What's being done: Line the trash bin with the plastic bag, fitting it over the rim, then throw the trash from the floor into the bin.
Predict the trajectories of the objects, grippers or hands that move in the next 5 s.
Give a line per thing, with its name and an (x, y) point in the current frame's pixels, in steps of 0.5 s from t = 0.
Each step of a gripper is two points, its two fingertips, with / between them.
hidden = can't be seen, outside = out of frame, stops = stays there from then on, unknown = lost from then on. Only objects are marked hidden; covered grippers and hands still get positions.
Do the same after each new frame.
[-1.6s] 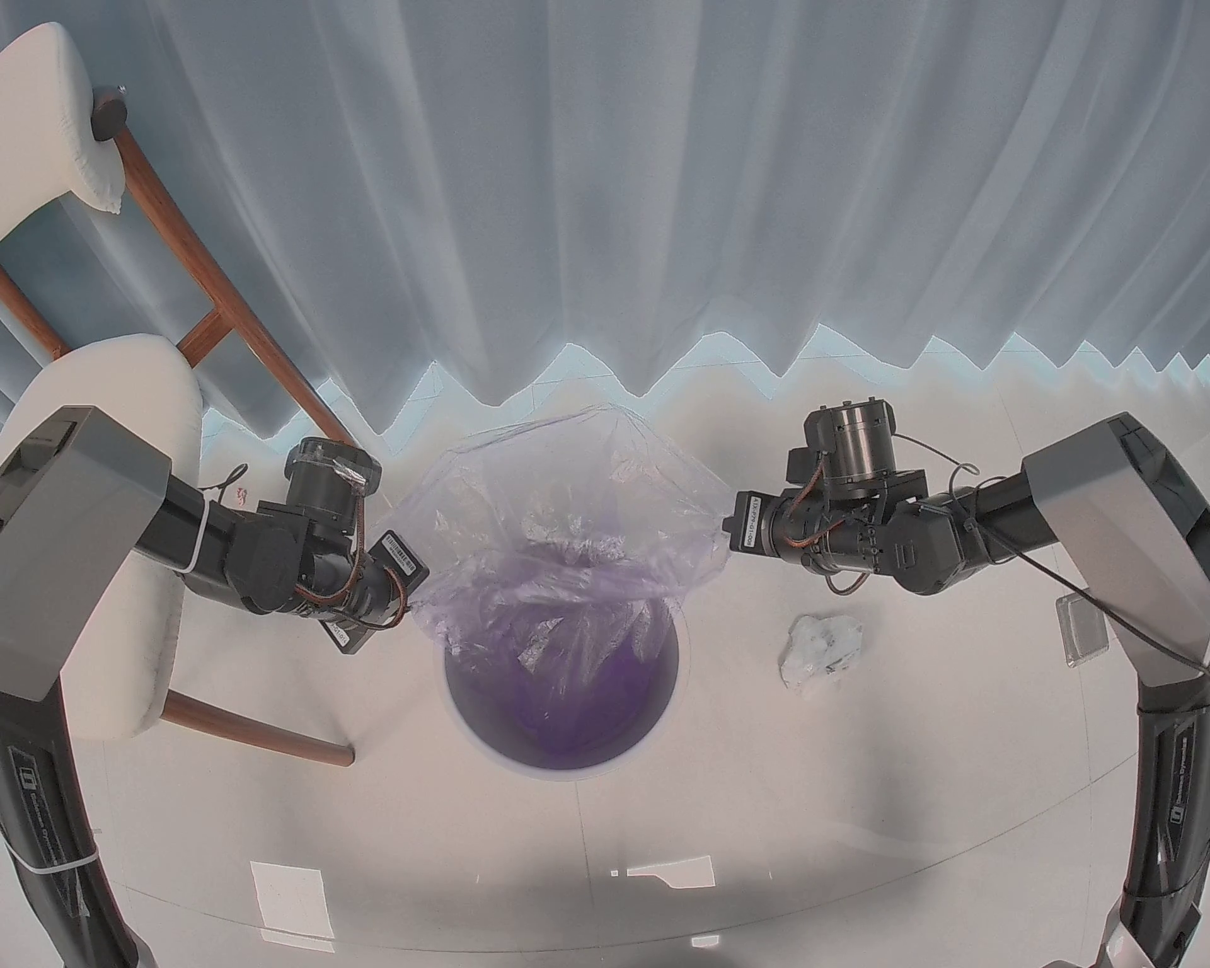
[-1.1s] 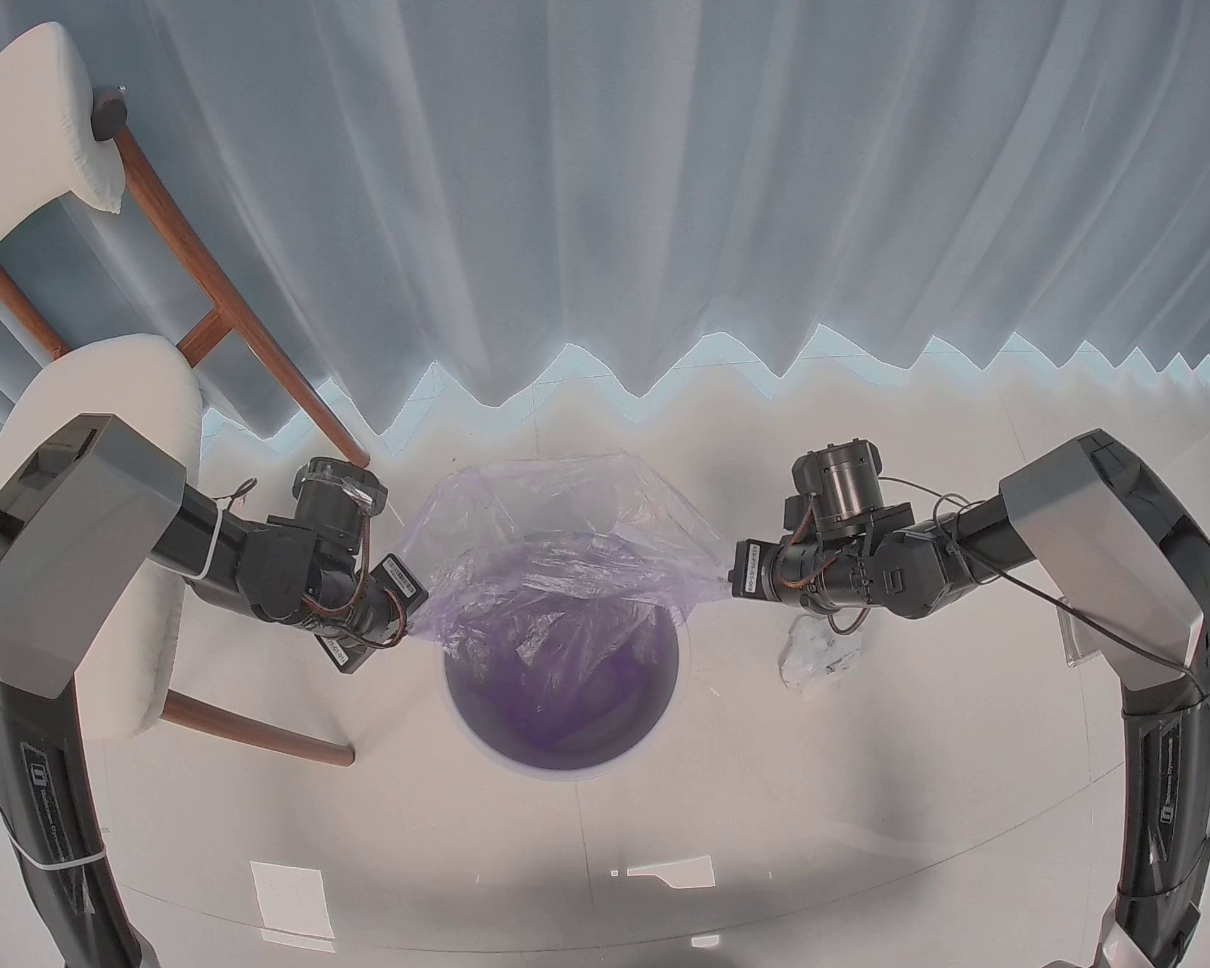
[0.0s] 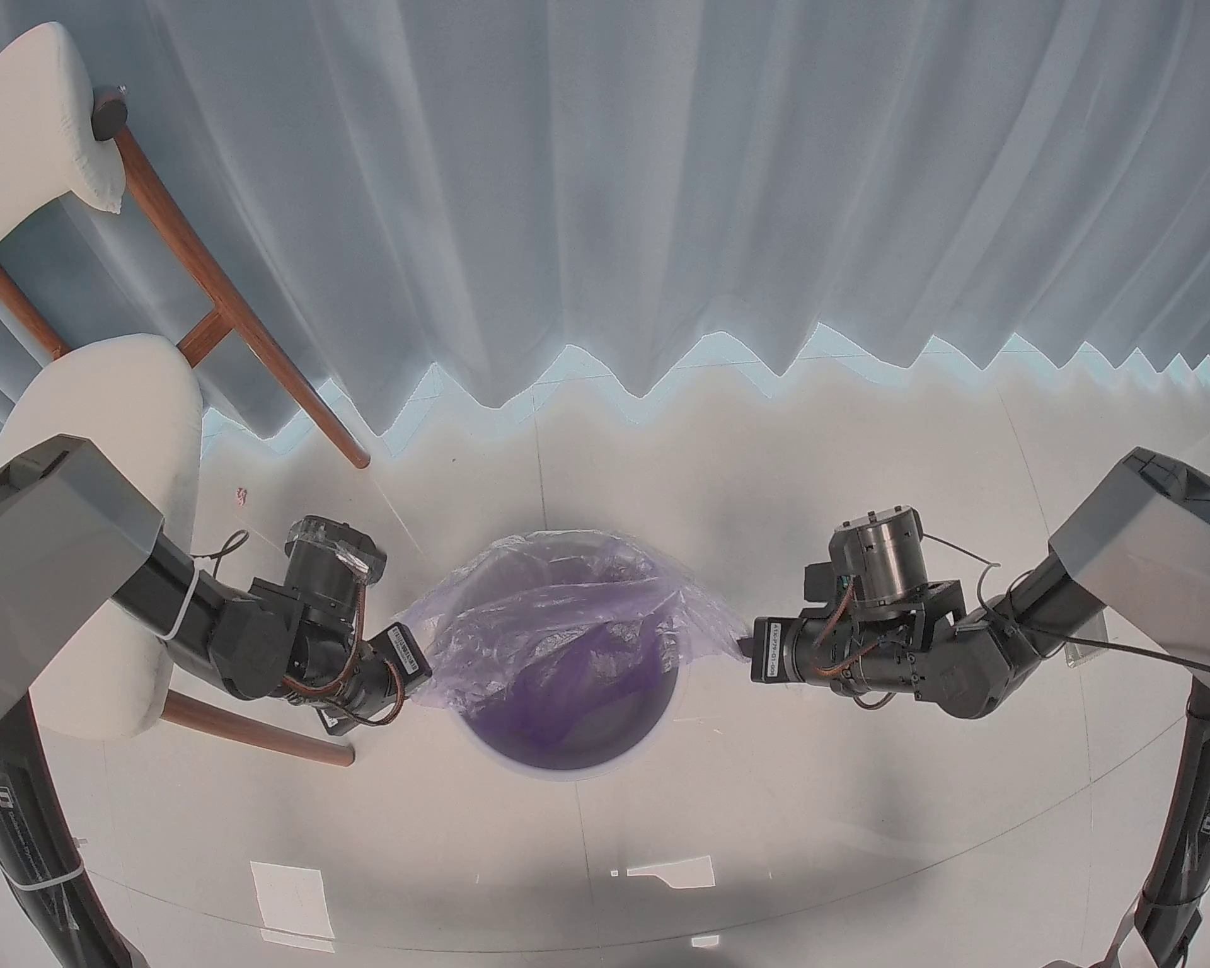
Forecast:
translucent purple plastic bag: (567, 639) (570, 643) (571, 644) (570, 641) (569, 639) (569, 639) (567, 641) (565, 641) (567, 643) (569, 656) (572, 672)
robot's left gripper: (409, 688)/(413, 685) (400, 706)/(404, 705) (394, 710)/(398, 708) (355, 693)/(426, 662) (326, 704)/(393, 655) (421, 712)/(479, 626) (467, 671)/(514, 574) (465, 656)/(501, 581) (487, 654)/(489, 649) (453, 755)/(456, 750) (443, 773)/(447, 770)
robot's right gripper: (739, 652)/(743, 652) (752, 669)/(756, 669) (760, 689)/(764, 689) (740, 702)/(812, 695) (789, 663)/(849, 701) (729, 642)/(786, 702) (676, 594)/(725, 674) (662, 580)/(704, 660) (695, 663)/(697, 668) (704, 745)/(708, 749) (692, 794)/(696, 797)

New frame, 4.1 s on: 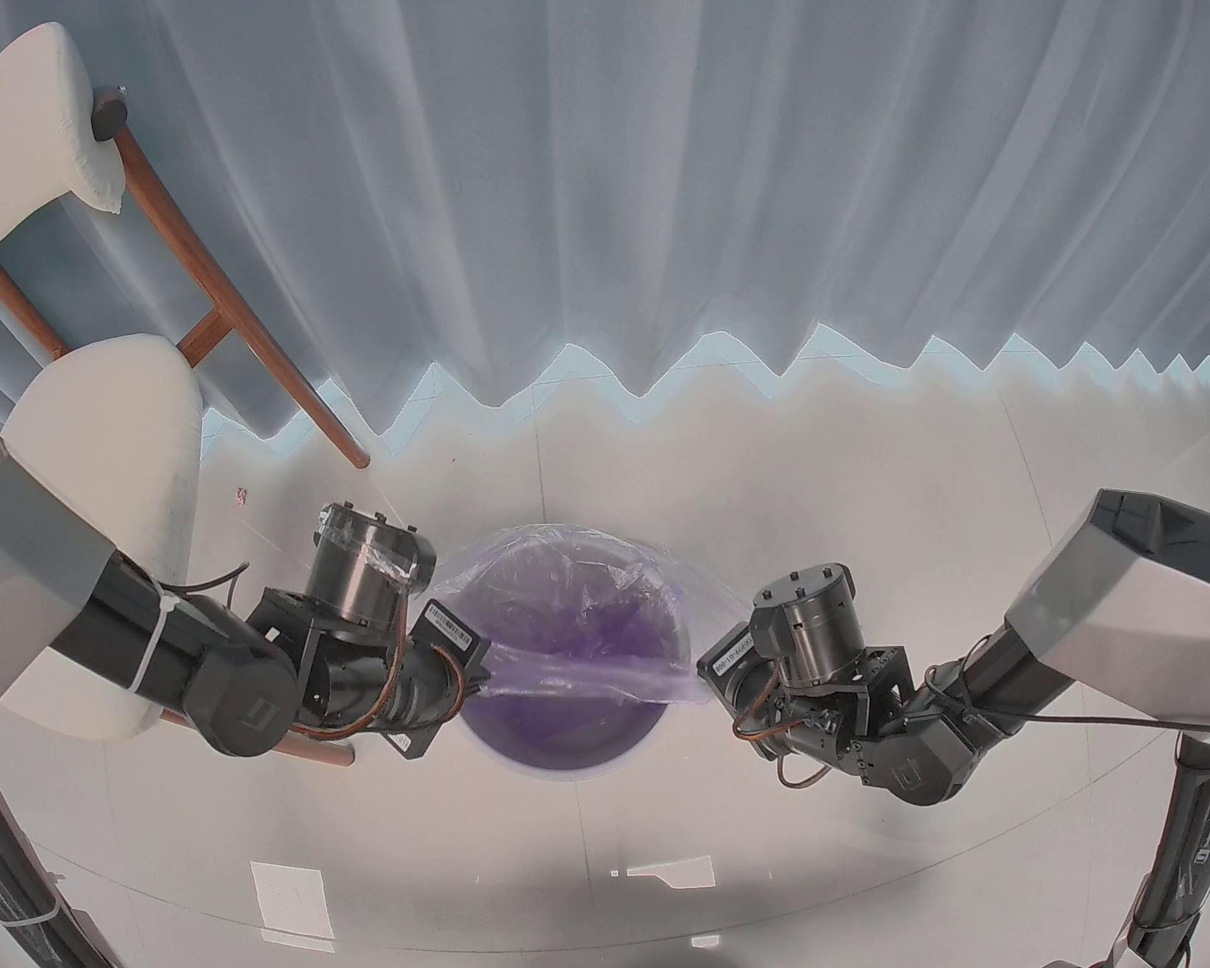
translucent purple plastic bag: (567, 643) (570, 659) (573, 675) stops
robot's left gripper: (484, 674)/(487, 670) (448, 763)/(451, 759) (443, 781)/(446, 778) (448, 797)/(451, 794) (440, 800)/(458, 787) (388, 806)/(460, 742) (360, 743)/(434, 687) (372, 694)/(452, 660) (384, 701)/(444, 677) (378, 694)/(382, 692) (387, 710)/(391, 708)
robot's right gripper: (702, 677)/(705, 682) (694, 764)/(698, 767) (691, 794)/(695, 797) (684, 807)/(689, 809) (672, 806)/(693, 813) (666, 802)/(749, 830) (704, 784)/(780, 814) (724, 803)/(799, 832) (696, 839)/(777, 859) (682, 863)/(766, 878) (683, 864)/(767, 878)

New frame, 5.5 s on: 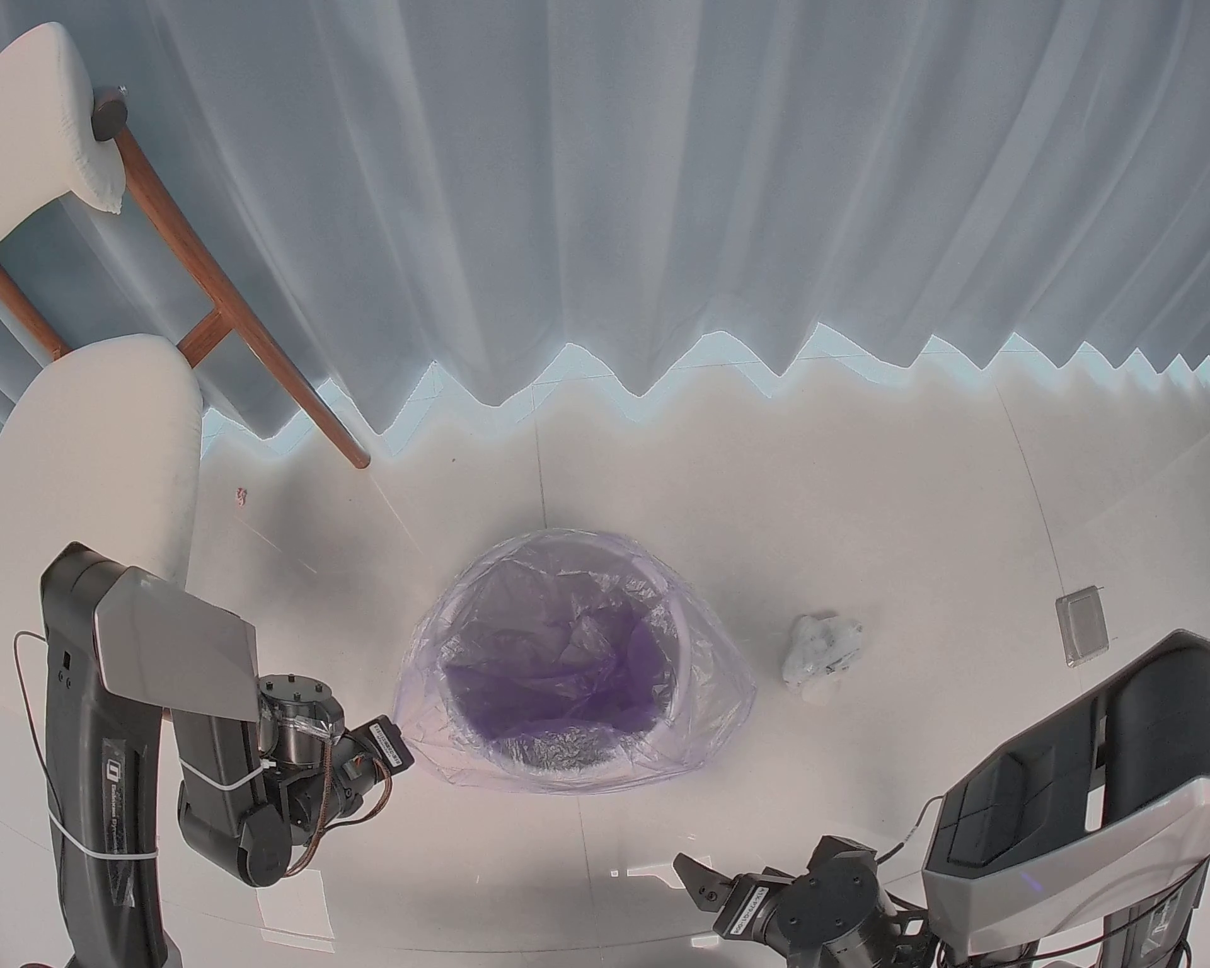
translucent purple plastic bag: (569, 667) (566, 671) (567, 669) (567, 668) (567, 668) (570, 662) (573, 658) (572, 659) (572, 660) (572, 659) (571, 643)
robot's left gripper: (392, 729)/(395, 728) (373, 749)/(386, 743) (330, 777)/(402, 749) (363, 732)/(437, 704) (365, 718)/(441, 690) (365, 722)/(443, 694) (373, 729)/(454, 703) (385, 742)/(471, 719) (386, 746)/(474, 723) (390, 756)/(479, 731) (391, 758)/(477, 729)
robot's right gripper: (682, 866)/(766, 880) (688, 836)/(769, 853) (749, 761)/(822, 786) (737, 684)/(813, 671) (699, 633)/(771, 608) (728, 600)/(747, 597) (743, 600)/(746, 600) (733, 641)/(736, 641) (735, 649)/(739, 649) (733, 657)/(740, 656) (718, 636)/(788, 643)

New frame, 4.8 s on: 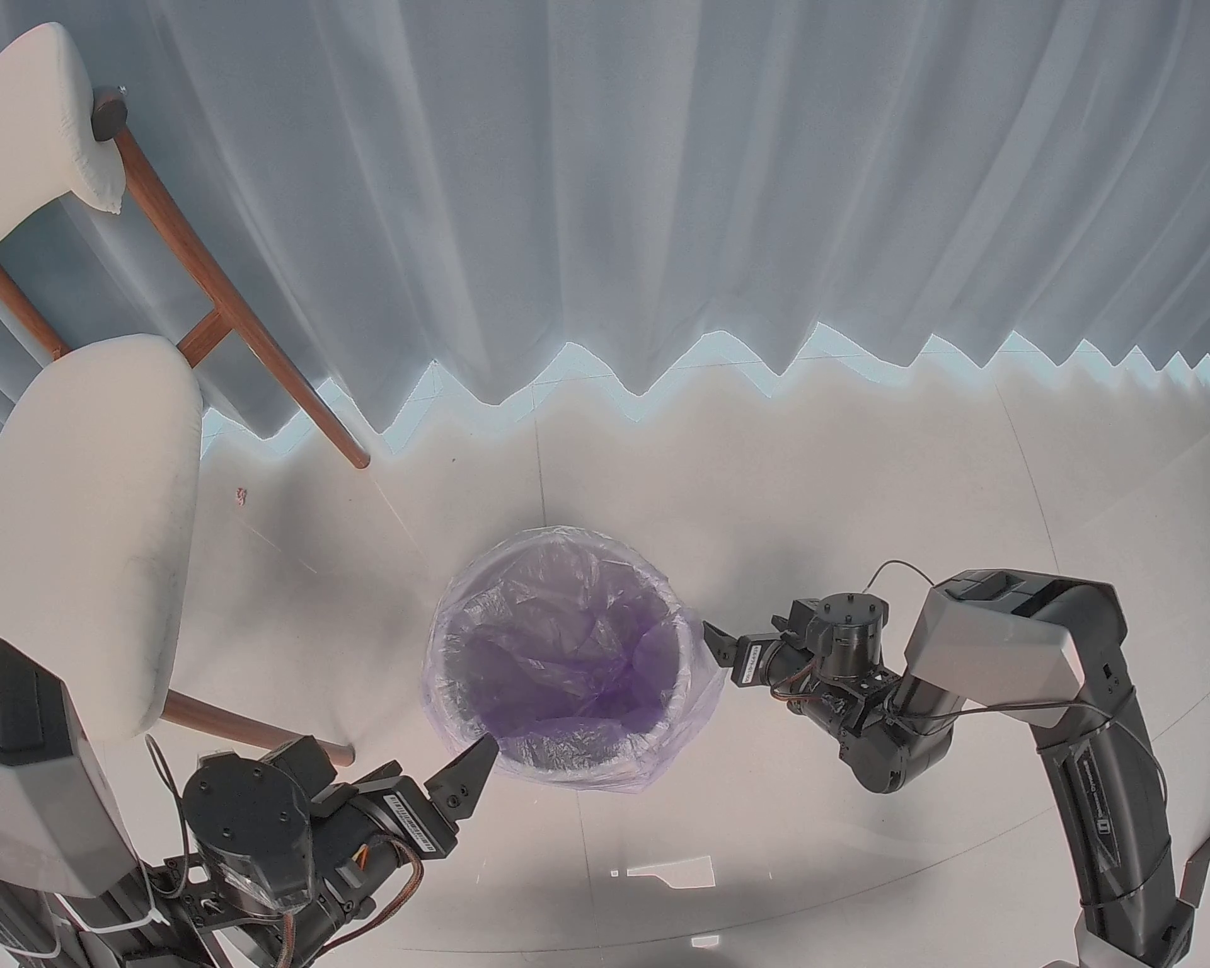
translucent purple plastic bag: (571, 658) (570, 620) (569, 592) stops
round trash bin: (562, 656) (562, 616) (560, 586) stops
robot's left gripper: (397, 764)/(488, 740) (367, 737)/(444, 697) (369, 699)/(430, 642) (399, 606)/(449, 532) (393, 626)/(439, 564) (367, 671)/(417, 617) (358, 673)/(406, 620) (351, 696)/(399, 647) (382, 736)/(453, 711) (407, 764)/(484, 740) (394, 769)/(462, 739)
robot's right gripper: (705, 631)/(771, 627) (730, 662)/(800, 681) (692, 676)/(766, 694) (677, 666)/(752, 685) (662, 654)/(737, 674) (662, 693)/(738, 707) (668, 741)/(749, 746) (657, 708)/(739, 726) (686, 694)/(770, 724) (741, 624)/(817, 683) (827, 561)/(888, 638)

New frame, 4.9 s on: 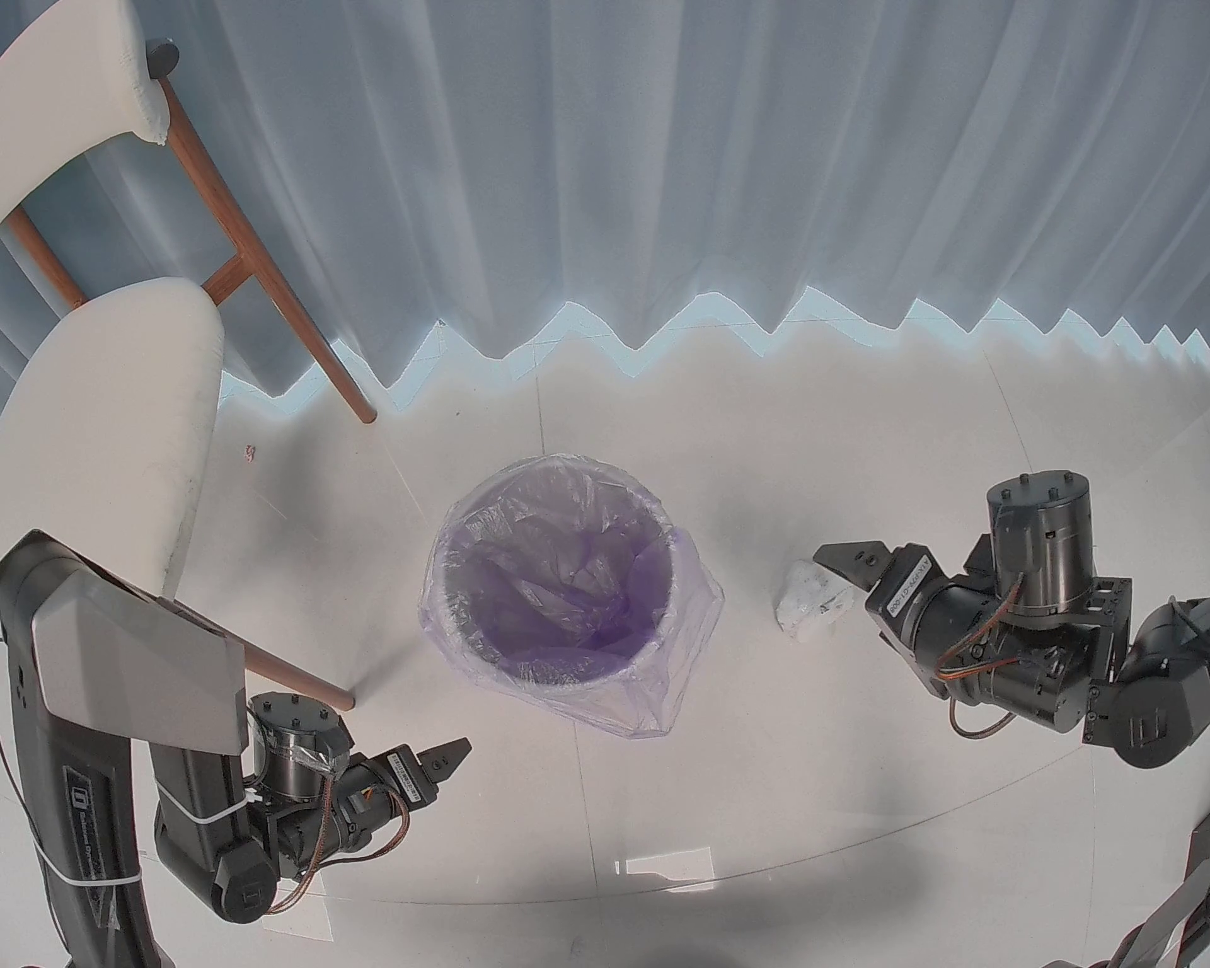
robot's left gripper: (395, 772)/(465, 743) (410, 732)/(469, 689) (419, 713)/(475, 667) (427, 709)/(481, 664) (427, 709)/(479, 665) (407, 749)/(465, 707) (412, 731)/(470, 686) (422, 697)/(477, 656) (424, 709)/(488, 679) (415, 702)/(479, 666) (362, 731)/(436, 694)
robot's right gripper: (818, 565)/(881, 641) (835, 554)/(895, 633) (842, 566)/(902, 643) (843, 565)/(902, 643) (851, 570)/(910, 648) (866, 580)/(923, 657) (869, 577)/(924, 655) (879, 570)/(933, 649) (885, 567)/(938, 647) (887, 589)/(942, 665) (823, 593)/(889, 666)

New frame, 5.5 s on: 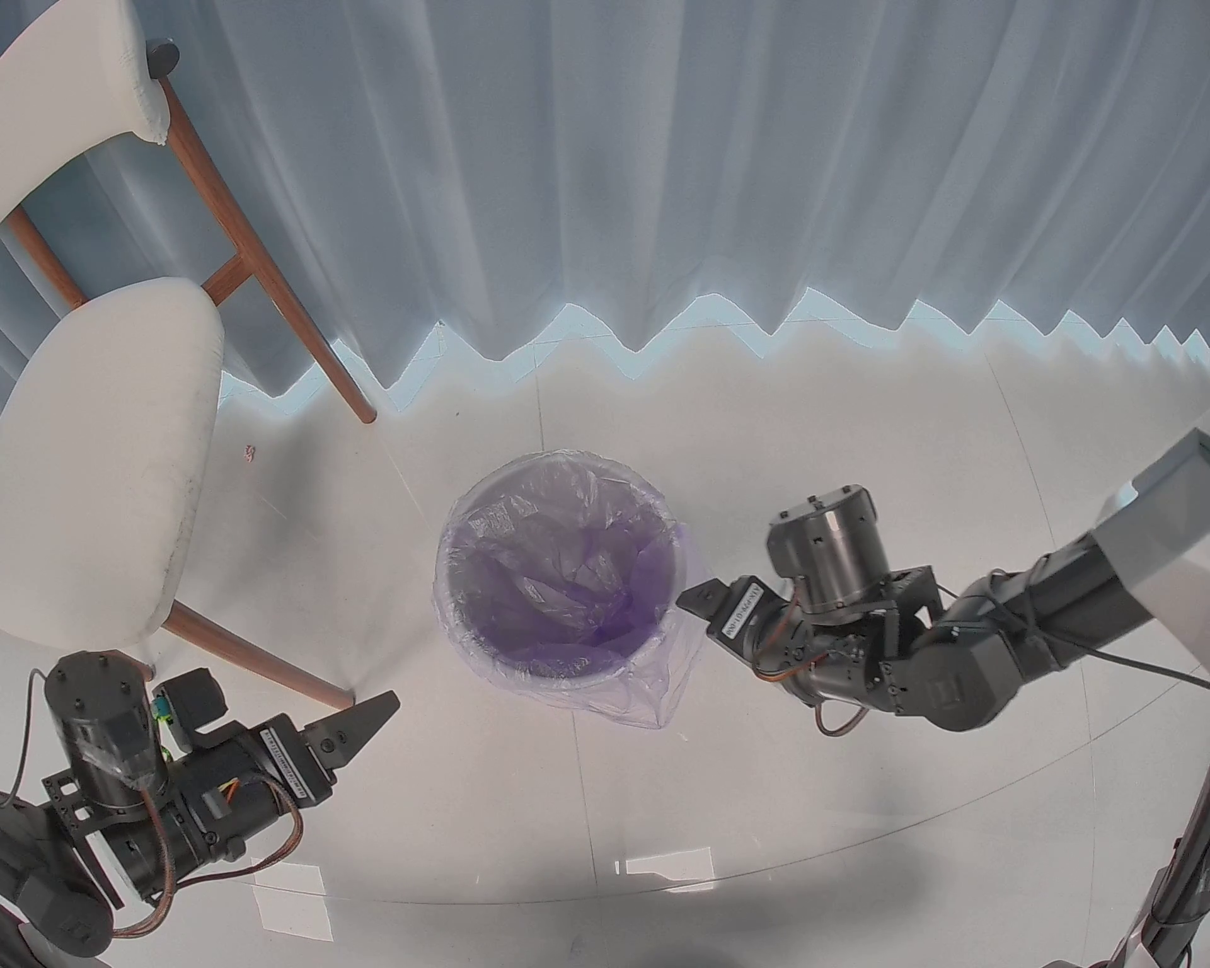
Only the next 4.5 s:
translucent purple plastic bag: (575, 584) (575, 584) (563, 594) (580, 620) (621, 694) (625, 694) (618, 675) (615, 682) (613, 695) (613, 703)
round trash bin: (562, 571) (562, 571) (558, 590) (575, 618) (622, 700) (622, 705) (608, 694) stops
robot's left gripper: (321, 727)/(392, 698) (296, 735)/(361, 711) (286, 732)/(349, 707) (288, 734)/(351, 708) (288, 735)/(352, 710) (289, 735)/(352, 710) (303, 764)/(371, 744) (345, 818)/(422, 796) (378, 794)/(449, 759) (366, 833)/(437, 796)
robot's right gripper: (683, 610)/(763, 669) (626, 612)/(707, 662) (646, 639)/(656, 643) (672, 603)/(684, 602) (682, 643)/(691, 637) (667, 640)/(694, 616) (648, 633)/(713, 582) (668, 540)/(747, 530) (657, 616)/(737, 604) (619, 638)/(700, 623)

